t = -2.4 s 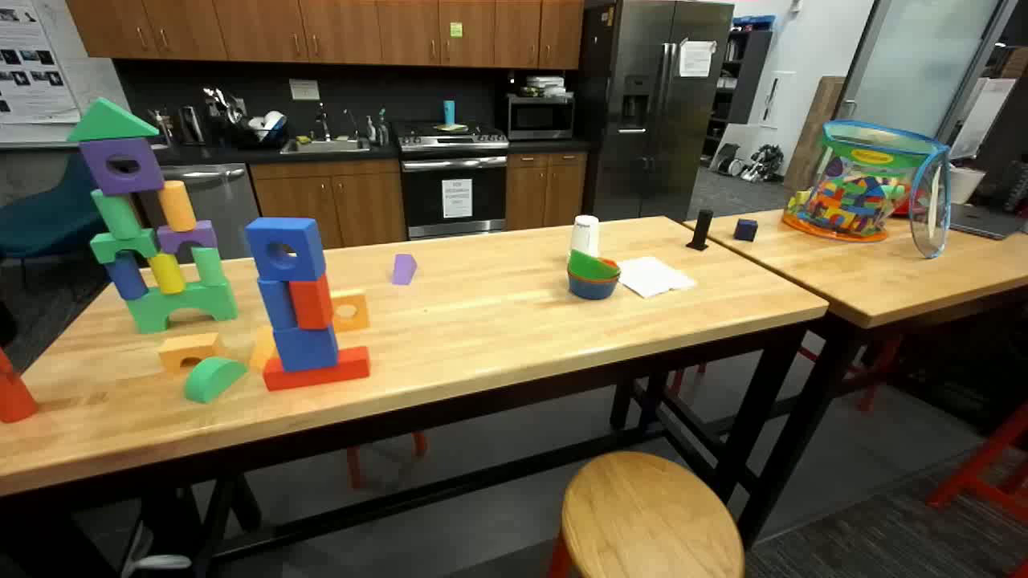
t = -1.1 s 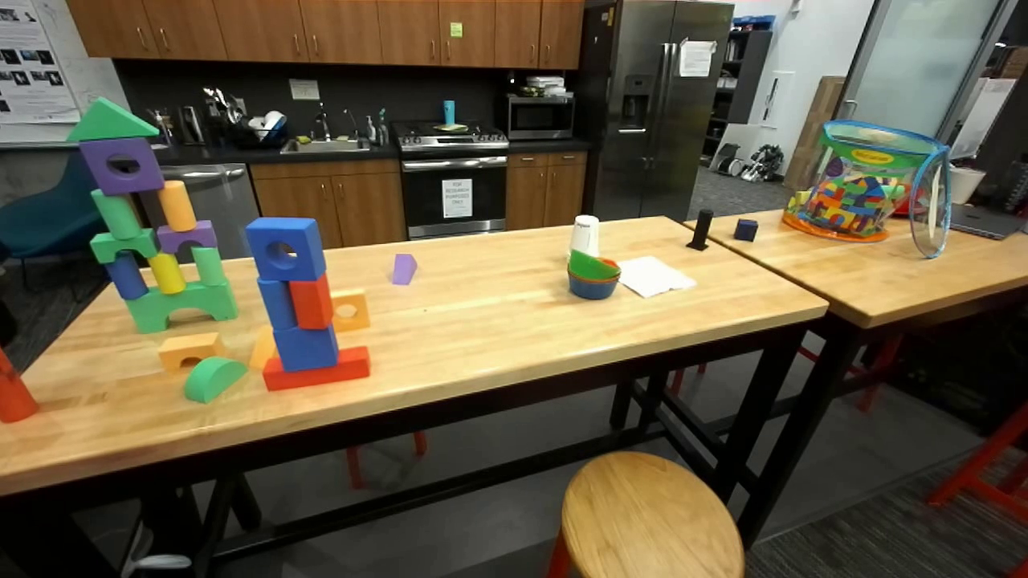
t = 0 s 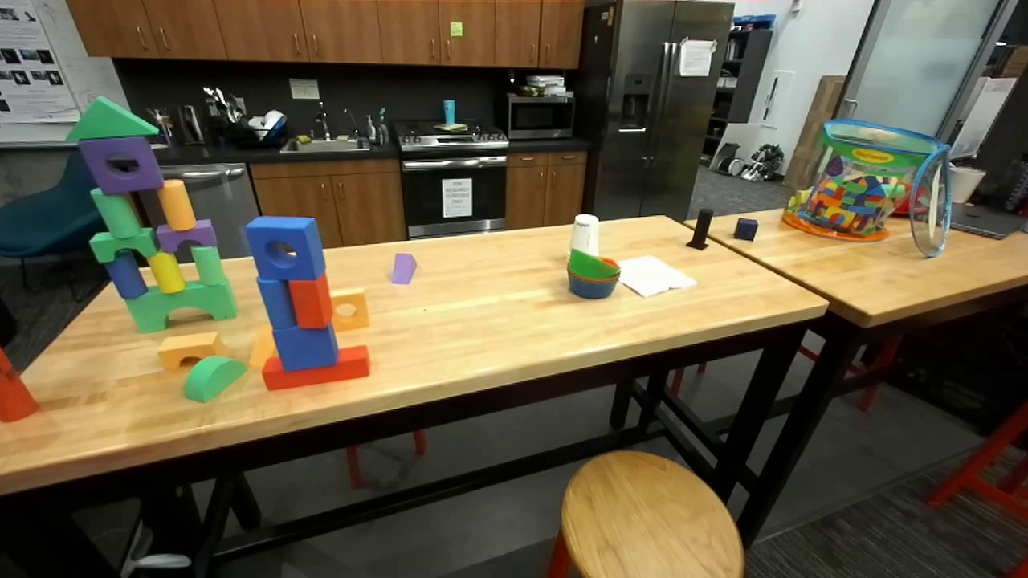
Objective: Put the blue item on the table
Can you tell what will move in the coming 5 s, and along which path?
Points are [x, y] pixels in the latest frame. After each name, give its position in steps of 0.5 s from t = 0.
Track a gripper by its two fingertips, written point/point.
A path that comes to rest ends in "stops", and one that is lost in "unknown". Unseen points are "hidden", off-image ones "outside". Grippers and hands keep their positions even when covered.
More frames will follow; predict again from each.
gripper: outside outside [16, 248]/[5, 209] [51, 241]/[73, 193] [89, 227]/[133, 174] [82, 235]/[110, 182] [78, 243]/[102, 192] [117, 262]/[144, 214] [171, 266]/[198, 221] [164, 227]/[188, 183] [200, 204]/[232, 155]

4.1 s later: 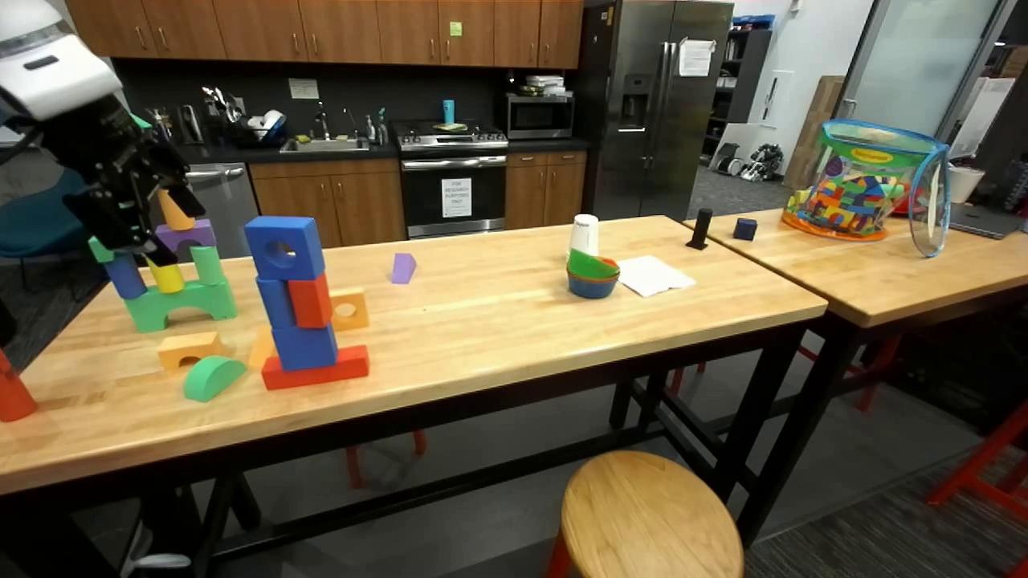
gripper: [170, 261]/[197, 217] [165, 224]/[189, 179] [206, 204]/[239, 155] [226, 214]/[257, 168] [225, 224]/[259, 179] [230, 225]/[264, 183] [243, 233]/[276, 192] [250, 239]/[282, 199] [252, 249]/[287, 210] [263, 246]/[281, 226] [264, 237]/[279, 220]

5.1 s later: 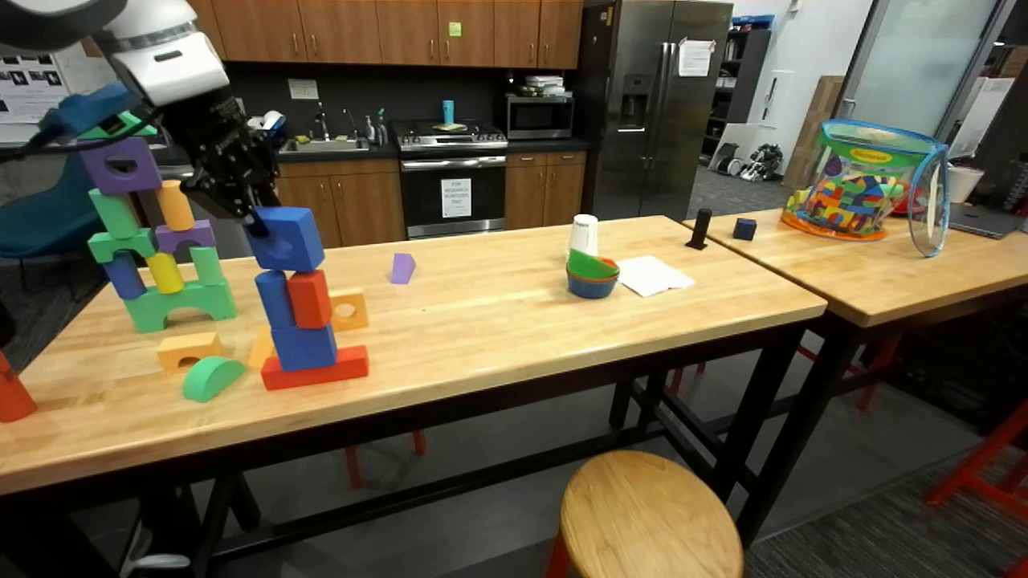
blue block with round hole: [284, 239] [223, 230] [162, 222] [164, 226] [154, 257] [144, 290] [126, 300] [108, 308] [92, 316] [77, 350] [0, 448]
gripper: [264, 234]/[278, 216] [212, 201]/[222, 185] [142, 219]/[143, 205] [144, 223]/[142, 211] [135, 267]/[122, 260] [134, 287]/[115, 285] [117, 295]/[94, 294] [83, 301]/[57, 297] [85, 314]/[60, 310] [96, 327]/[63, 322] [100, 328]/[60, 322]

